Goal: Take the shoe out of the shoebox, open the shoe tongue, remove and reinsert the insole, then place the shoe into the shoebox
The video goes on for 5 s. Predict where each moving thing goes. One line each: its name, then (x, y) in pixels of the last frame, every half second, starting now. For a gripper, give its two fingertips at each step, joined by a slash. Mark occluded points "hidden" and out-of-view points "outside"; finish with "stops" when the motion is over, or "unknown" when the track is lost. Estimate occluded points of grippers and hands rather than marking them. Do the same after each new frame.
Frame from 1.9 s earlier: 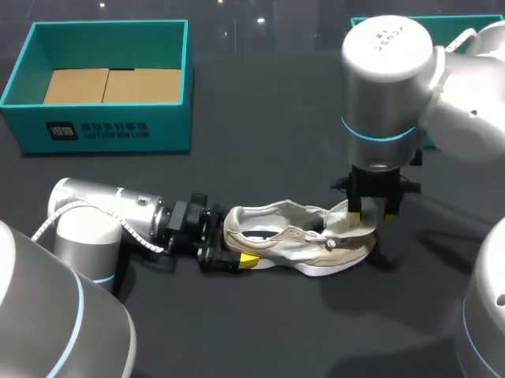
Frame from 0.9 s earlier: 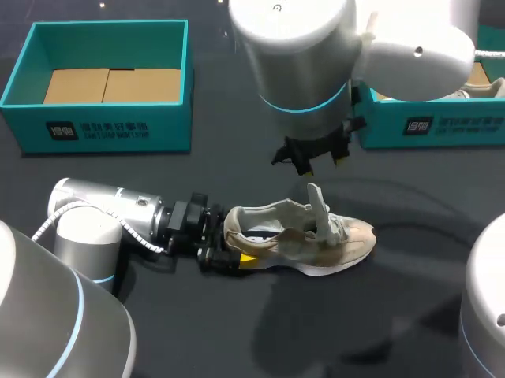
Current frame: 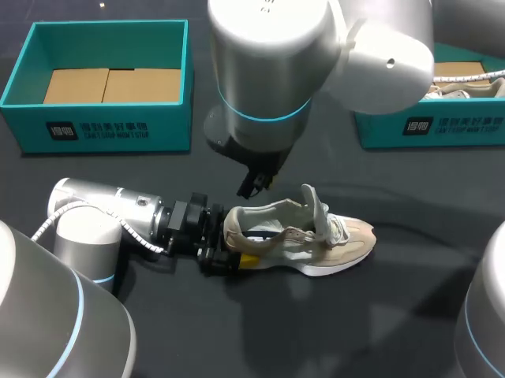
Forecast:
robot's right gripper: (264, 185)/(264, 185) (259, 204)/(259, 204) (256, 216)/(256, 216) (264, 219)/(264, 219) (270, 230)/(270, 230) (280, 236)/(280, 236) (287, 244)/(292, 229) (287, 250)/(291, 235) (288, 250)/(289, 248) (288, 249)/(288, 247) (294, 241)/(294, 239)

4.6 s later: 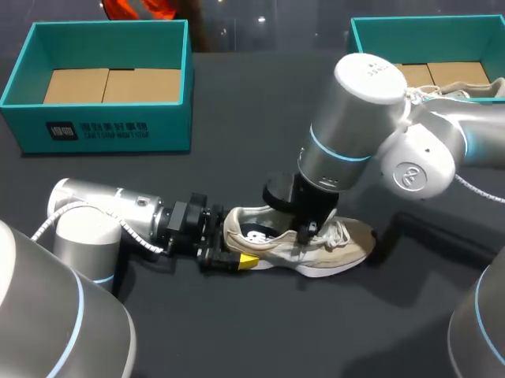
black insole with white logo: (297, 242) (297, 239) (293, 235) (279, 227) (270, 221) (269, 220) (269, 220) (269, 220) (265, 218) (260, 214) (255, 211)
robot's right gripper: (290, 248)/(290, 246) (295, 239)/(295, 237) (296, 232)/(295, 230) (272, 220)/(271, 218) (264, 220)/(260, 205) (268, 218)/(265, 201) (258, 217)/(259, 200) (252, 221)/(256, 210) (252, 223)/(255, 213) (248, 219)/(250, 213) (236, 208)/(236, 206)

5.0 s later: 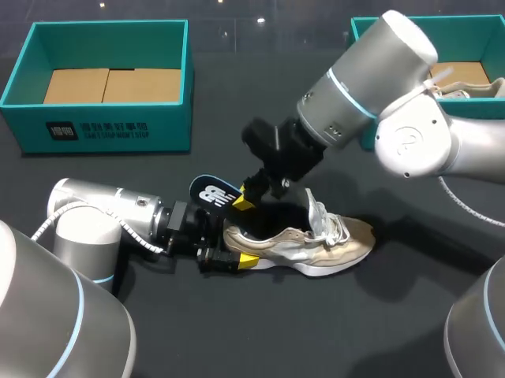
black insole with white logo: (255, 211) (249, 203) (247, 190) (253, 174) (281, 162) (315, 160) (333, 167) (350, 173) (361, 174) (369, 172) (374, 171)
robot's right gripper: (236, 208)/(236, 206) (230, 198)/(230, 196) (211, 173)/(211, 172) (237, 171)/(237, 169) (279, 157)/(279, 155) (309, 143)/(309, 141) (315, 165)/(315, 163) (334, 164)/(334, 162) (363, 153)/(362, 151) (367, 160)/(366, 158) (369, 151)/(368, 150)

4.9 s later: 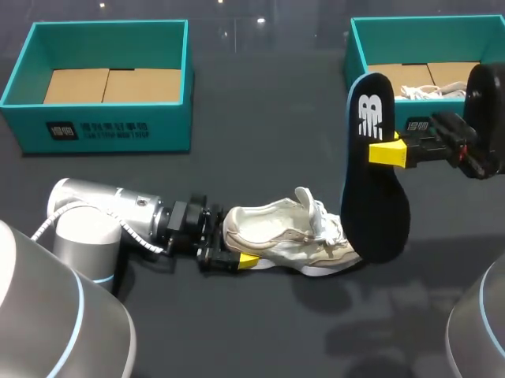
black insole with white logo: (375, 171) (369, 170) (363, 169) (359, 169) stops
robot's left gripper: (262, 229)/(258, 259) (262, 229)/(258, 259) (262, 229)/(258, 259) (257, 227)/(253, 259) (241, 226)/(236, 259) (224, 222)/(218, 257) (227, 218)/(220, 253) (231, 207)/(227, 243) (236, 207)/(233, 242) (251, 188)/(248, 224) (272, 186)/(272, 220)
robot's right gripper: (368, 153)/(367, 151) (364, 154)/(363, 152) (353, 150)/(352, 148) stops

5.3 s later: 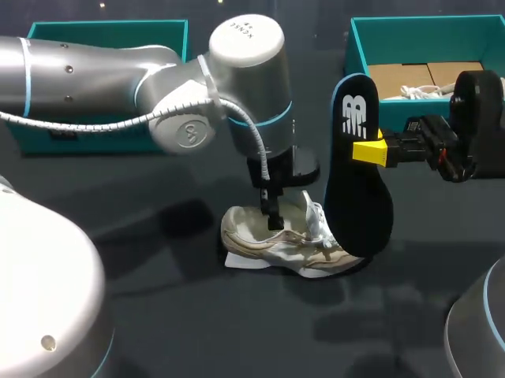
beige and white sneaker: (296, 239) (296, 239) (292, 237) (287, 234) (273, 233) (258, 240) (253, 247) (258, 252) (266, 254) stops
robot's left gripper: (278, 197)/(278, 230) (278, 211)/(278, 231) (280, 222)/(280, 224) (274, 213)/(274, 214) (270, 207)/(269, 208) (262, 215)/(260, 215) (265, 223)/(264, 223) (271, 232)/(269, 232) (280, 235)/(279, 235) (284, 236)/(282, 236) (303, 224)/(272, 225)

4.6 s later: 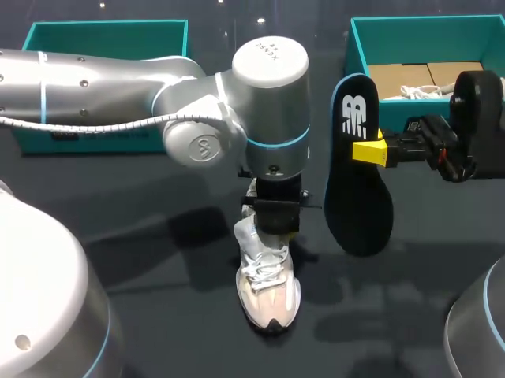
black insole with white logo: (358, 169) (358, 169) (358, 169) (358, 169) (358, 169) (359, 168) (357, 155) (353, 135) (350, 119) (343, 112) (331, 104)
robot's left gripper: (287, 236)/(281, 236) (306, 218)/(269, 221) (297, 169)/(256, 186) (279, 154)/(244, 177) (275, 139)/(248, 165) (262, 120)/(252, 153) (258, 99)/(253, 138) (259, 99)/(253, 138) (259, 99)/(253, 138) (252, 90)/(250, 127) (257, 88)/(255, 125)
robot's right gripper: (352, 151)/(351, 149) (352, 151)/(351, 149) (352, 151)/(351, 149) (352, 151)/(351, 149) (352, 151)/(351, 149) (352, 151)/(351, 149) (353, 131)/(353, 130) (340, 113)/(340, 112) (340, 89)/(340, 89) (336, 90)/(336, 91) (316, 75)/(316, 76)

